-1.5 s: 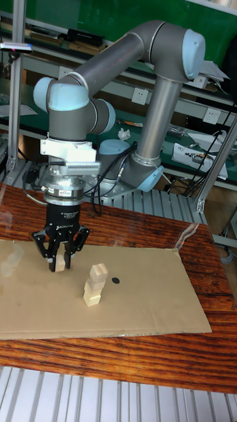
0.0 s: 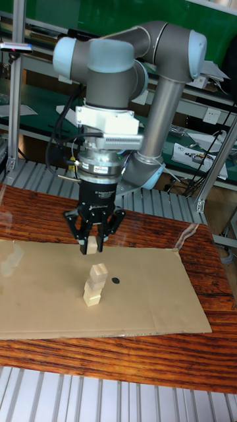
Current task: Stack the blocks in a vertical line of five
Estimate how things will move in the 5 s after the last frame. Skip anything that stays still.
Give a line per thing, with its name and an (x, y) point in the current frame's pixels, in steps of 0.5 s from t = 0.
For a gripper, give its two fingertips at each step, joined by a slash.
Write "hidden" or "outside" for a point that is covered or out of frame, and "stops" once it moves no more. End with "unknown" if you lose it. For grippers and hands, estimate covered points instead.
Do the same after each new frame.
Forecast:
light wooden block: (91, 245) (97, 253) (102, 259) (104, 262) (106, 265) (105, 266) (104, 265) stops
black two-finger gripper: (84, 254)/(100, 251) (89, 261)/(106, 259) (95, 268)/(111, 265) (97, 270)/(113, 268) (99, 273)/(115, 270) (100, 274)/(115, 271) (98, 273)/(114, 270) stops

